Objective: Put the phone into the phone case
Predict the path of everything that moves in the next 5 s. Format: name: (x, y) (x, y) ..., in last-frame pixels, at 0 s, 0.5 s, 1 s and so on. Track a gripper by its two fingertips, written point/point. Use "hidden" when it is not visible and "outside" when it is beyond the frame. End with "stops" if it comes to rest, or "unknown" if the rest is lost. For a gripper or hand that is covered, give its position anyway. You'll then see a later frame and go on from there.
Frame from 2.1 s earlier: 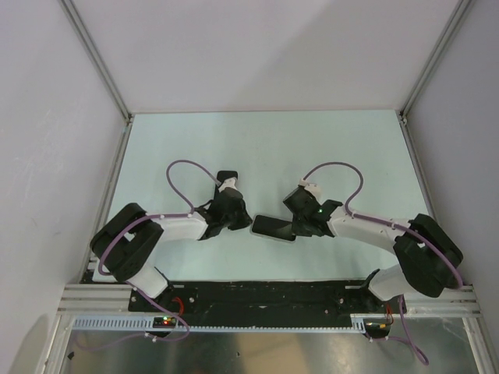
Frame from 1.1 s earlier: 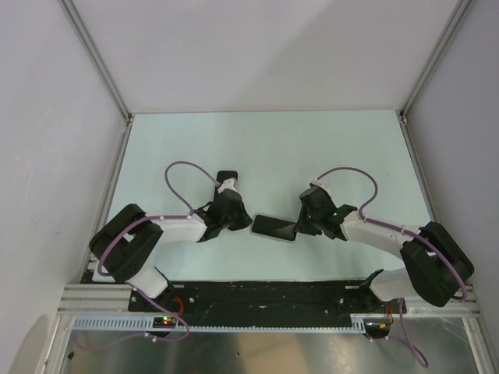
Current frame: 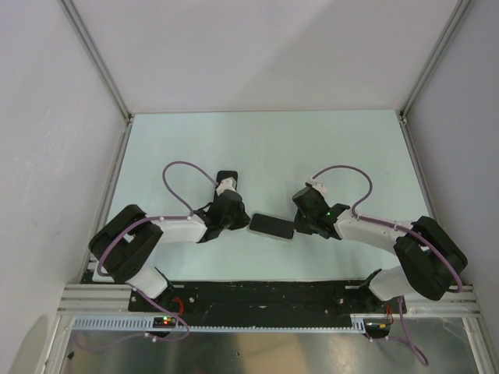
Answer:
robot's left gripper: (249, 220)/(250, 220) (251, 226)/(254, 226) (251, 226)/(254, 226) (251, 225)/(254, 225) (251, 225)/(254, 225) (251, 227)/(254, 226) (247, 230)/(249, 230) (256, 244)/(258, 244) (261, 239)/(262, 239) (261, 218)/(263, 217) (255, 225)/(257, 224)
robot's right gripper: (294, 228)/(294, 228) (291, 236)/(294, 236) (293, 241)/(296, 241) (296, 244)/(298, 244) (296, 245)/(297, 245) (292, 244)/(294, 244) (284, 240)/(290, 240) (285, 208)/(300, 208) (285, 218)/(292, 219) (283, 233)/(292, 233) (283, 230)/(300, 232)

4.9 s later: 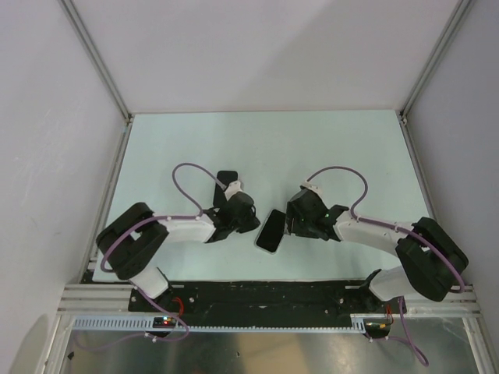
robot's left gripper: (258, 222)/(259, 222) (262, 236)/(263, 236) (263, 236)/(264, 236) (251, 226)/(253, 225) (248, 220)/(249, 219) (246, 222)/(248, 222) stops
robot's right gripper: (284, 230)/(300, 232) (276, 218)/(293, 221) (273, 214)/(290, 217) (271, 216)/(290, 217) (271, 216)/(292, 217) (266, 227)/(292, 227) (269, 233)/(295, 234) (269, 233)/(295, 234) (267, 229)/(293, 230) (266, 233)/(291, 234) (273, 235)/(288, 235)

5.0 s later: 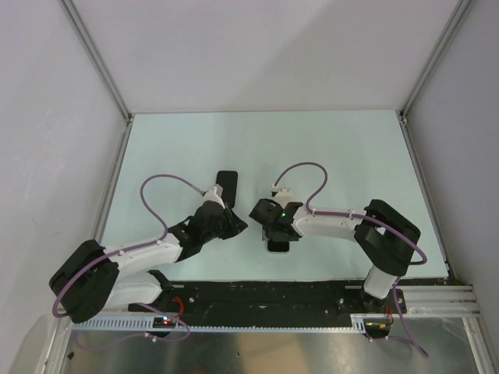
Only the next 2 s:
black phone in clear case: (278, 233) (275, 198) (271, 191) stops
robot's left gripper: (244, 224)/(246, 224) (230, 213)/(232, 212) (223, 213)/(225, 212) (219, 211)/(231, 206) (211, 184)/(233, 179)
robot's right gripper: (271, 235)/(288, 235) (268, 201)/(287, 201) (265, 195)/(283, 194) (259, 192)/(283, 192) (283, 164)/(308, 167)

